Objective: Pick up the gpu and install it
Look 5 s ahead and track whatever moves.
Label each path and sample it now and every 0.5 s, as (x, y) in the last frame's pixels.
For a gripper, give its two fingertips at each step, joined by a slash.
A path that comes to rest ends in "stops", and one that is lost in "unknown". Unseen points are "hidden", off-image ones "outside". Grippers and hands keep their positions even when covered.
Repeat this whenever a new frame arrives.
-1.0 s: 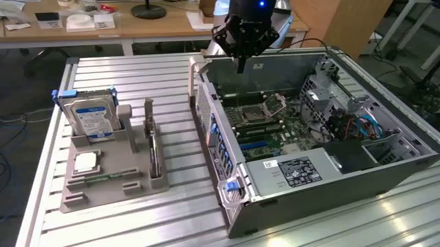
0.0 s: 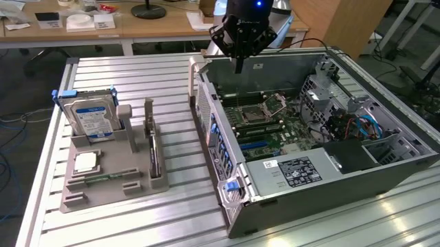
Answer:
gripper: (236, 72)/(235, 72) (232, 72)/(231, 72) (228, 73)/(228, 73) (222, 73)/(221, 73) (216, 74)/(215, 74) (210, 74)/(210, 74) (204, 75)/(204, 75) (199, 76)/(199, 76) (195, 76)/(195, 76) (190, 76)/(190, 76) (185, 77)/(185, 77)

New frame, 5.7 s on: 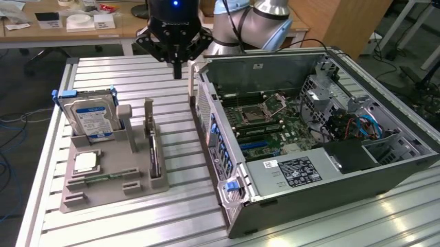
gripper: (177, 78)/(176, 78) (171, 79)/(170, 79) (165, 79)/(164, 79) (159, 80)/(158, 80) (153, 81)/(153, 81) (149, 82)/(149, 82) (148, 84)/(148, 84) (143, 85)/(143, 85) (138, 86)/(138, 86) (134, 87)/(134, 87) (134, 87)/(134, 87)

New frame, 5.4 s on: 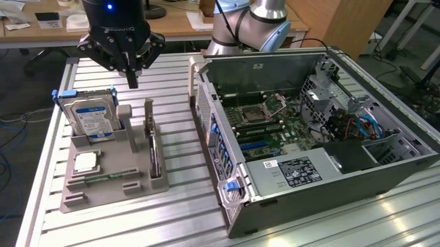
gripper: (134, 87)/(133, 87) (134, 87)/(133, 87) (134, 87)/(133, 87) (138, 87)/(129, 88) (143, 86)/(124, 87) (147, 86)/(119, 88) (147, 89)/(119, 91) (148, 92)/(120, 94) (149, 97)/(121, 99) (150, 103)/(122, 105) (151, 105)/(123, 108)

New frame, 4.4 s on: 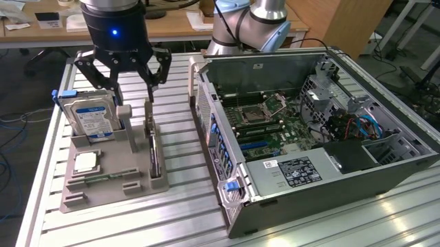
gripper: (150, 102)/(122, 104) (151, 105)/(123, 108) (151, 107)/(124, 110) (152, 109)/(125, 112) (155, 111)/(128, 113) (156, 114)/(129, 116) (156, 117)/(130, 120) (156, 121)/(130, 123) (157, 123)/(131, 126) (158, 125)/(132, 128) (159, 127)/(134, 130)

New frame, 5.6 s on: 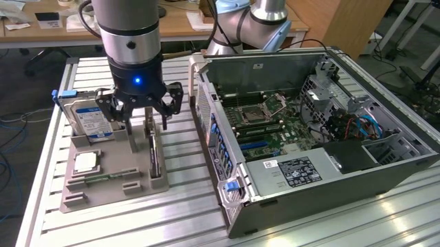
gripper: (161, 129)/(133, 133) (164, 131)/(132, 135) (164, 134)/(133, 138) (164, 136)/(134, 140) (165, 138)/(134, 141) (165, 140)/(135, 143) (165, 142)/(136, 145) (165, 142)/(136, 145) (166, 144)/(137, 147) (166, 146)/(137, 149) (166, 148)/(138, 151)

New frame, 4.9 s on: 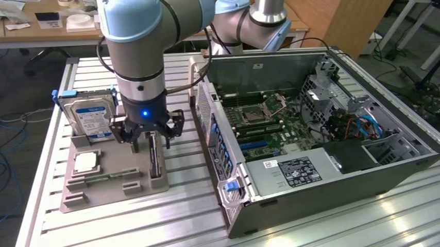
gripper: (166, 147)/(138, 150) (166, 150)/(138, 153) (166, 151)/(139, 154) (166, 151)/(139, 154) (163, 152)/(142, 154) (160, 152)/(146, 154) stops

